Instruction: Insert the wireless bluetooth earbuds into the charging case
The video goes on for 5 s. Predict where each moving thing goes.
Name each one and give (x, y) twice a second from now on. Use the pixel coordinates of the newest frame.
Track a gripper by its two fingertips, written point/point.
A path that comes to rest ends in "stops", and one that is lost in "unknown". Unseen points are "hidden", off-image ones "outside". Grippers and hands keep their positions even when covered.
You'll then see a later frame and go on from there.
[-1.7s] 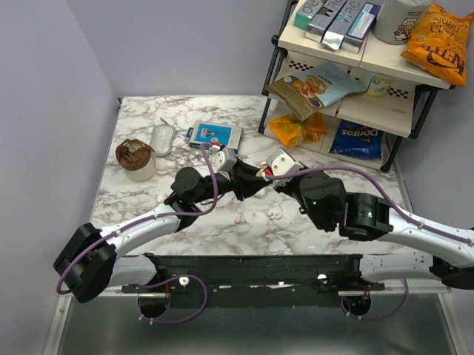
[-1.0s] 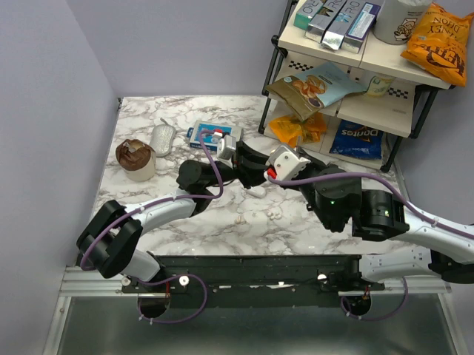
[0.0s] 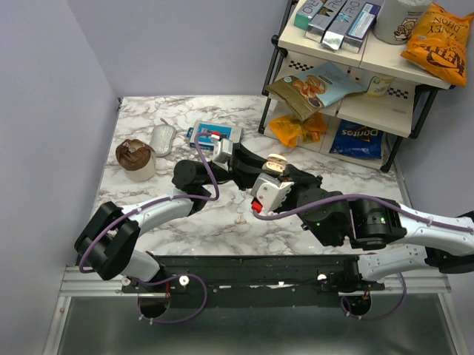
beige earbud charging case: (276, 163) (275, 164) (274, 166) (274, 166) (273, 166) (273, 166) (273, 166) (261, 176) (258, 193) (254, 208) (249, 218)
robot's left gripper: (279, 166)/(279, 172) (278, 168)/(278, 174) (278, 169)/(278, 176) (278, 170)/(278, 177) (278, 170)/(278, 177) (278, 171)/(278, 177) (277, 171)/(278, 177) (265, 177)/(266, 182) (264, 194)/(263, 200) (257, 211)/(256, 218) (256, 219)/(255, 227)
robot's right gripper: (285, 168)/(287, 165) (281, 169)/(282, 166) (280, 169)/(281, 166) (280, 168)/(281, 165) (278, 168)/(280, 165) (277, 171)/(280, 164) (277, 171)/(284, 158) (316, 154)/(333, 148) (303, 169)/(319, 166) (321, 176)/(337, 182) (335, 180)/(348, 189)

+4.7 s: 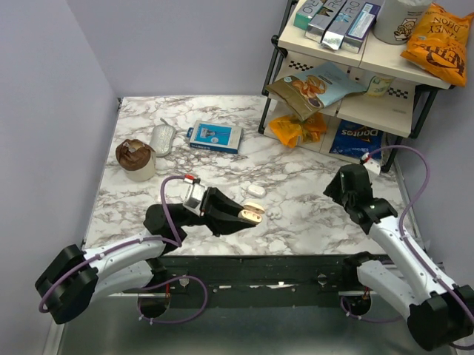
beige earbud charging case: (252, 213) (248, 220) (239, 217) (243, 214) (245, 214) (249, 216) (252, 218) (252, 218) (254, 220) stops
robot's left gripper: (257, 215)/(256, 222) (253, 222)/(253, 229) (244, 218)/(244, 226) (249, 215)/(250, 223) (251, 215)/(251, 223) (255, 217)/(255, 225) (258, 220)/(258, 228) (257, 219)/(257, 227) (260, 220)/(261, 227) (261, 225)/(261, 233) (256, 226)/(255, 234)
robot's right gripper: (329, 186)/(343, 194) (340, 172)/(351, 181) (346, 159)/(356, 169) (351, 158)/(360, 167) (351, 154)/(362, 165) (339, 174)/(350, 184) (347, 159)/(354, 169) (346, 161)/(352, 170) (345, 165)/(346, 165) (341, 155)/(359, 168) (341, 165)/(353, 182)

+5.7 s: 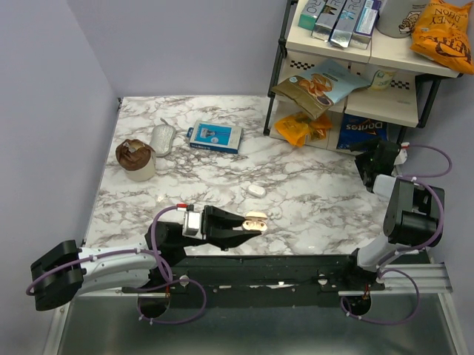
beige earbud charging case: (255, 222) (256, 221) (258, 221) (258, 220) (256, 220) (257, 220) (257, 220) (257, 220) (257, 222) (258, 229) (258, 233)
robot's left gripper: (260, 223)/(261, 231) (263, 221)/(263, 229) (264, 221)/(264, 229) (264, 221)/(264, 229) (261, 221)/(261, 230) (262, 221)/(262, 229) (262, 221)/(263, 229) (262, 221)/(263, 229) (262, 222)/(262, 230) (264, 231)/(263, 239) (264, 234)/(263, 242)
robot's right gripper: (352, 145)/(359, 164) (347, 144)/(354, 163) (338, 146)/(346, 164) (334, 149)/(345, 166) (342, 144)/(348, 164) (346, 138)/(350, 158) (345, 135)/(349, 156) (340, 139)/(345, 159) (336, 150)/(342, 169) (332, 154)/(344, 171) (337, 158)/(355, 171)

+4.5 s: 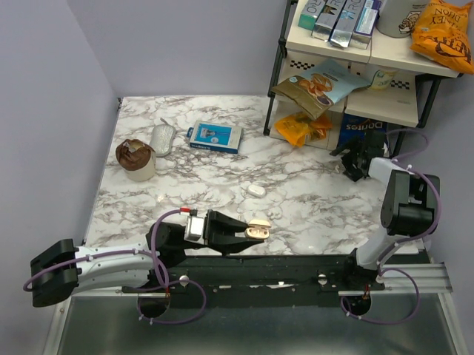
robot's right gripper: (332, 154)/(344, 171) (337, 158)/(355, 171) (334, 175)/(353, 188) (340, 165)/(360, 177) (340, 156)/(355, 162) (339, 165)/(352, 169) (338, 165)/(351, 169) (328, 167)/(341, 170) (327, 167)/(339, 169) (320, 169)/(332, 173) (332, 156)/(336, 162)

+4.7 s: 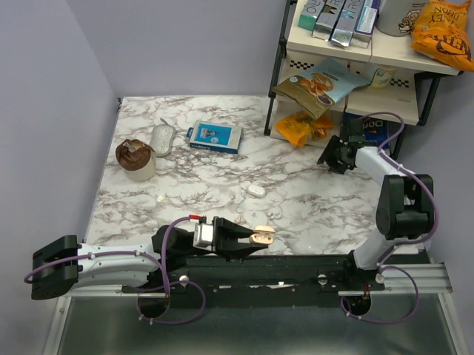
small beige earbud: hidden (338, 168) (338, 168) (338, 168) hidden hidden (315, 183) (315, 183) hidden hidden hidden
robot's right gripper: (319, 163)/(330, 170) (341, 159)/(344, 163) (347, 168)/(347, 168) (343, 168)/(343, 168) (333, 168)/(333, 168) (307, 186)/(307, 186) (313, 165)/(326, 171) (312, 184)/(323, 190) (314, 184)/(320, 188) (304, 182)/(306, 182) (278, 198)/(279, 197)

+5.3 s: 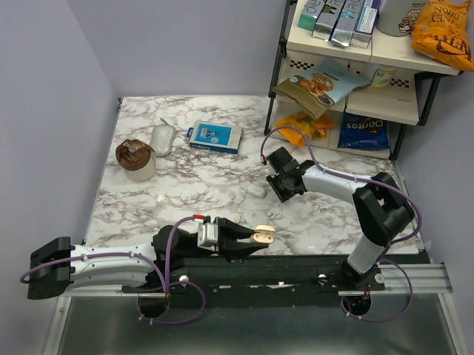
beige earbud charging case: (263, 234) (262, 227) (260, 220) stops
small beige earbud: hidden hidden hidden hidden (291, 194) (291, 194) (290, 193) (289, 188) (287, 186) (285, 185) (284, 184)
robot's left gripper: (268, 236)/(268, 244) (268, 235)/(268, 243) (263, 220)/(265, 227) stops
robot's right gripper: (281, 198)/(287, 195) (286, 180)/(310, 177) (288, 199)/(288, 199) (287, 199)/(287, 199) (297, 191)/(297, 191) (295, 193)/(295, 193) (289, 195)/(289, 195) (296, 189)/(296, 189) (297, 190)/(297, 190) (289, 187)/(289, 187) (291, 182)/(291, 182)

